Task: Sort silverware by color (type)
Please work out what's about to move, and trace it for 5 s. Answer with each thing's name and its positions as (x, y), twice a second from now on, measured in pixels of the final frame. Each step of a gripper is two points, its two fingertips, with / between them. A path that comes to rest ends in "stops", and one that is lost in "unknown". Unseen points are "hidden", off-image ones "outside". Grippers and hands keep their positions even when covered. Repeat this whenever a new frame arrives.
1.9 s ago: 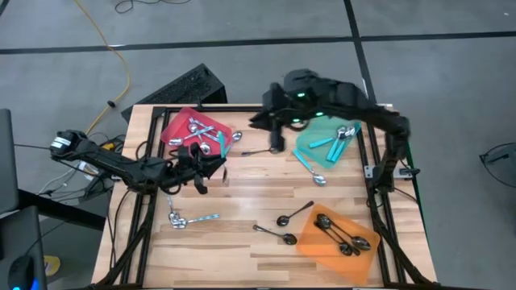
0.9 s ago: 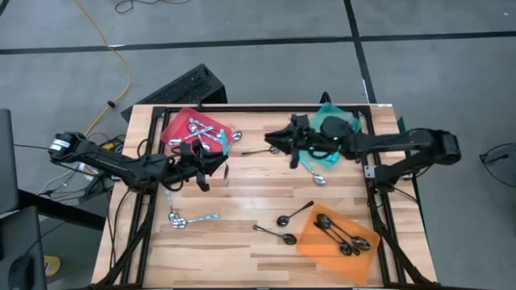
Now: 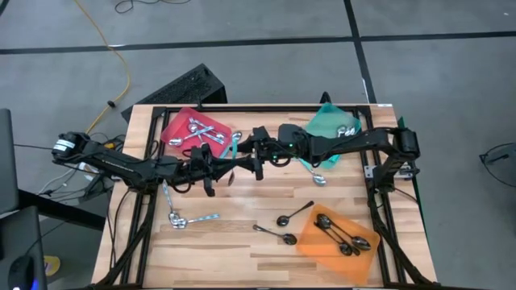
teal-handled spoon: (233, 160) (234, 160) (235, 160) (266, 142) (297, 125) (324, 112) (334, 121) (333, 130) (332, 137) (332, 140) (329, 140)
robot's left gripper: (235, 162)/(235, 163) (236, 161)/(236, 162) (236, 160)/(237, 162) (239, 156)/(240, 165) (232, 147)/(236, 156) (216, 137)/(220, 146) (208, 134)/(211, 141) stops
robot's right gripper: (229, 159)/(230, 148) (229, 160)/(229, 153) (230, 159)/(230, 156) (238, 146)/(238, 143) (274, 123)/(276, 121) (323, 106)/(325, 105) (331, 117)/(334, 118) (334, 122)/(336, 123) (333, 130)/(336, 131) (332, 132)/(337, 135) (328, 128)/(335, 133)

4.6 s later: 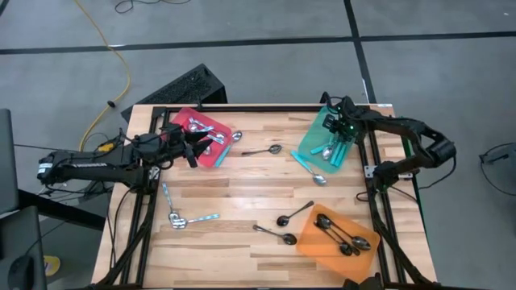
black spoon: (264, 151) (264, 151) (264, 151) (264, 151) (264, 151) (264, 151) (264, 151) (264, 151) (267, 142) (270, 131) (261, 126)
robot's left gripper: (208, 134)/(212, 140) (209, 134)/(213, 141) (221, 149)/(223, 156) (247, 165)/(248, 175) (261, 152)/(263, 162) (257, 145)/(260, 154) (259, 147)/(261, 156) (257, 153)/(258, 157) (259, 157)/(259, 157) (266, 142)/(266, 142) (257, 133)/(257, 133)
robot's right gripper: (331, 132)/(338, 136) (327, 125)/(334, 129) (320, 102)/(325, 104) (322, 114)/(325, 113) (318, 129)/(320, 127) (316, 137)/(317, 135) (316, 138)/(317, 136) (316, 138)/(317, 136) (315, 138)/(317, 135) (315, 135)/(317, 132) (313, 128)/(312, 121)

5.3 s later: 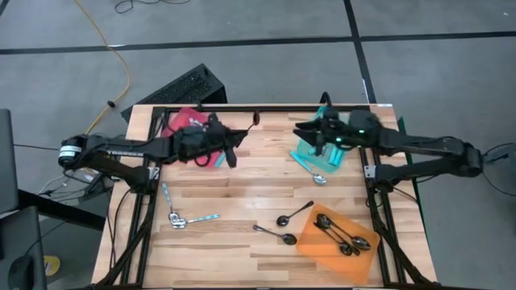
black spoon: (251, 126) (245, 129) (248, 136) (249, 138) (248, 138) (249, 136) (268, 116) (298, 124) (305, 156) (314, 190) (324, 223)
robot's left gripper: (247, 133)/(247, 133) (239, 134)/(239, 134) (242, 141)/(242, 141) (242, 141)/(242, 141) (243, 142)/(243, 142) (247, 145)/(248, 148) (233, 127)/(236, 133) (214, 130)/(218, 136) (211, 134)/(214, 139) (208, 136)/(212, 141) (207, 137)/(211, 142)
robot's right gripper: (294, 130)/(296, 125) (271, 135)/(275, 129) (259, 131)/(264, 125) (253, 132)/(259, 126) (256, 131)/(258, 129) (257, 131)/(258, 131) (281, 104)/(281, 104) (316, 109)/(316, 109) (309, 134)/(309, 133) (307, 171)/(306, 171) (314, 212)/(314, 212)

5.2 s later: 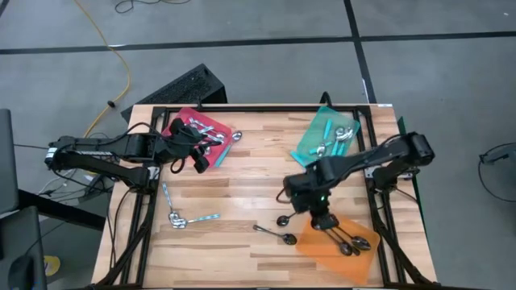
black spoon: (327, 236) (335, 248) (335, 251) (333, 251) (337, 249) stops
orange tray: (339, 243) (339, 243) (339, 243) (335, 242) (337, 235) stops
black spoon: (277, 234) (277, 234) (277, 234) (275, 234) (268, 231) stops
robot's right gripper: (315, 223)/(315, 223) (320, 237)/(320, 237) (321, 239)/(321, 239) (318, 239)/(318, 239) (323, 236)/(322, 236) (324, 234)/(323, 232) (324, 234)/(323, 232) (328, 239)/(326, 235) (328, 241)/(326, 235) (331, 240)/(329, 232) (327, 236)/(326, 230)

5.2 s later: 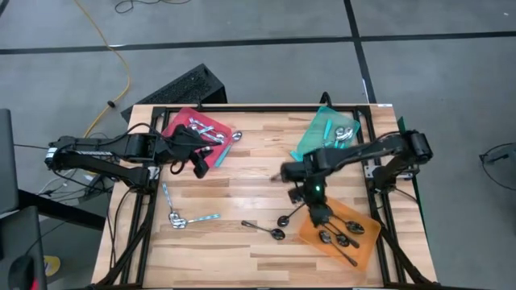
spoon with blue patterned handle: (194, 221) (194, 221) (194, 221) (194, 221) (194, 221) (194, 221) (194, 221) (195, 220) (202, 214) (206, 193) (206, 165)
robot's left gripper: (209, 145)/(212, 150) (210, 148)/(213, 153) (209, 181)/(210, 187) (199, 204)/(200, 211) (195, 215)/(197, 223) (193, 220)/(194, 231) (193, 220)/(194, 231) (193, 218)/(194, 224) (196, 219)/(196, 219) (209, 195)/(209, 195) (202, 154)/(202, 154)
robot's right gripper: (317, 229)/(315, 223) (275, 172)/(275, 162) (269, 170)/(269, 160) (275, 178)/(274, 167) (273, 192)/(272, 182) (272, 200)/(271, 191) (271, 200)/(270, 190) (269, 200)/(269, 190) (267, 201)/(267, 191) (259, 200)/(259, 190) (236, 176)/(235, 166)

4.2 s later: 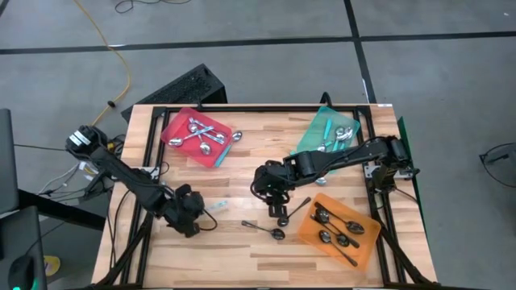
spoon with blue patterned handle: (206, 210) (206, 182) (206, 153) (208, 139) (213, 138) (218, 138) (223, 135) (226, 135) (228, 143) (228, 147) (224, 142)
robot's left gripper: (203, 213)/(203, 213) (206, 171)/(206, 171) (205, 150)/(205, 150) (212, 141)/(212, 141) (215, 137)/(215, 137) (221, 142)/(221, 142) (221, 142)/(221, 142) (220, 142)/(223, 144) (231, 146)/(232, 149) (234, 153)/(234, 153) (228, 144)/(228, 144)
robot's right gripper: (264, 202)/(264, 192) (252, 195)/(252, 185) (228, 159)/(229, 150) (213, 137)/(216, 129) (210, 137)/(214, 130) (211, 136)/(213, 132) (213, 136)/(213, 135) (217, 132)/(217, 131) (218, 142)/(218, 141) (219, 144)/(219, 143) (220, 139)/(223, 134)

